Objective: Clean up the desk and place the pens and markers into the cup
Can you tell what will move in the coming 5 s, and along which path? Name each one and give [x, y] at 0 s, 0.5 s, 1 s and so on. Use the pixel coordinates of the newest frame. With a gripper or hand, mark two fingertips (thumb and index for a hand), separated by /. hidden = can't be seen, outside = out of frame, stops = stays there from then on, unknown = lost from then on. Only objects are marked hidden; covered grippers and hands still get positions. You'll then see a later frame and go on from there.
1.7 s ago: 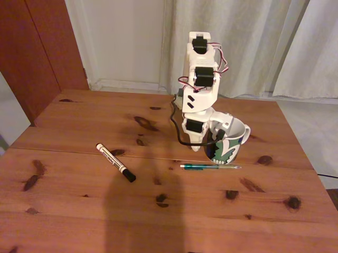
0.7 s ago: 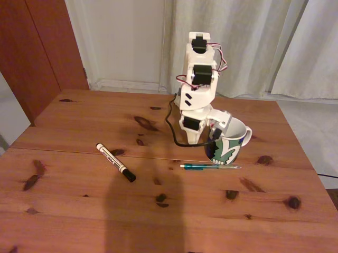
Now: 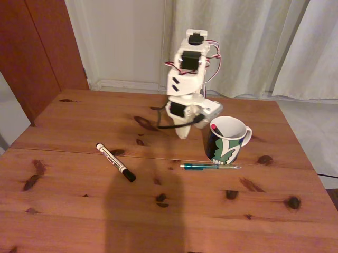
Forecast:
gripper: [185, 142]/[185, 142] [150, 140]/[150, 140] [123, 136]/[123, 136] [122, 144]/[121, 144] [116, 152]/[116, 152] [112, 149]/[112, 149] [112, 138]/[112, 138] [99, 135]/[99, 135] [117, 136]/[117, 136] stops

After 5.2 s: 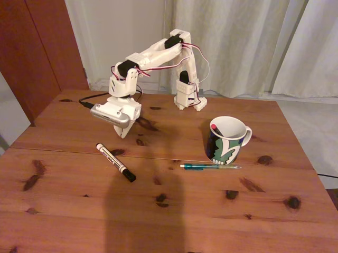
white marker with black cap: [116, 162] [116, 162] [116, 162] [116, 162] [116, 162] [116, 162] [116, 162] [115, 163] [117, 162] [135, 148] [166, 124]
gripper: [121, 138]/[121, 138] [123, 137]/[123, 137] [117, 143]/[117, 143] [110, 151]/[110, 151] [112, 154]/[103, 153] [112, 154]/[104, 153] [110, 152]/[102, 152] [112, 153]/[108, 153] [112, 153]/[108, 153] [130, 141]/[127, 140] [166, 126]/[162, 126]

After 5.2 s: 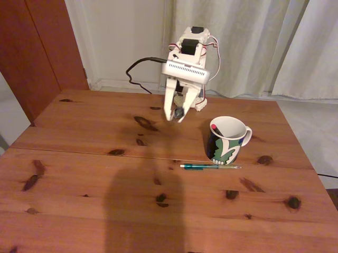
white marker with black cap: [178, 113] [220, 101] [234, 108] [249, 104] [246, 114] [246, 114] [242, 136] [237, 135] stops
gripper: [176, 122]/[172, 121] [213, 112]/[209, 112] [226, 115]/[222, 116] [239, 112]/[236, 113] [237, 119]/[234, 120] [237, 119]/[234, 120] [237, 119]/[232, 120] [231, 121]/[226, 121] [201, 116]/[200, 116] [201, 101]/[201, 101] [195, 117]/[195, 117]

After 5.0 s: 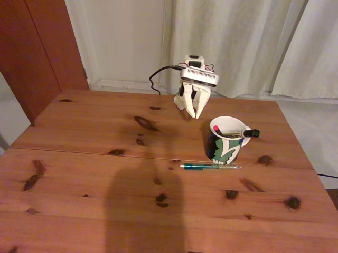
teal mechanical pencil: [210, 167] [210, 167] [198, 164] [150, 155] [149, 153] [152, 149] stops
human hand: outside outside [225, 172]/[226, 165] [169, 168]/[173, 165] [166, 163]/[171, 160] outside outside outside outside outside outside
gripper: [195, 117]/[195, 117] [193, 125]/[193, 125] [193, 125]/[193, 125] [191, 125]/[190, 125] [190, 125]/[190, 125] [190, 125]/[189, 125] [190, 125]/[189, 125] [190, 125]/[189, 125] [190, 124]/[189, 124] [193, 119]/[193, 119] [190, 124]/[190, 124]

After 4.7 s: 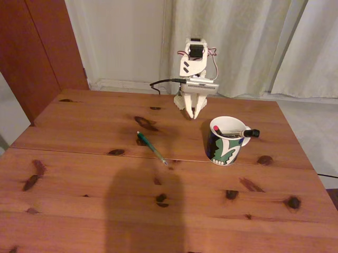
gripper: [193, 119]/[193, 119] [189, 133]/[189, 133] [186, 147]/[186, 147] [173, 145]/[173, 145] [156, 140]/[156, 140] [157, 145]/[156, 145] [155, 149]/[155, 149] [155, 150]/[148, 151] [155, 150]/[148, 151] [157, 149]/[155, 149] [158, 148]/[157, 148]

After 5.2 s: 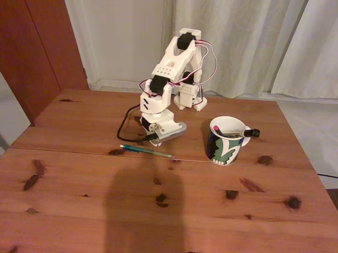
teal mechanical pencil: [147, 151] [147, 151] [147, 151] [147, 151] [147, 151] [147, 150] [150, 147] [156, 137] [172, 123] [206, 109] [229, 107]
gripper: [157, 147]/[157, 147] [152, 149]/[152, 149] [148, 147]/[147, 147] [147, 150]/[145, 151] [147, 151]/[141, 153] [151, 150]/[144, 152] [153, 149]/[151, 150] [153, 147]/[151, 148] [167, 125]/[165, 124] [206, 116]/[203, 116] [239, 103]/[237, 103]

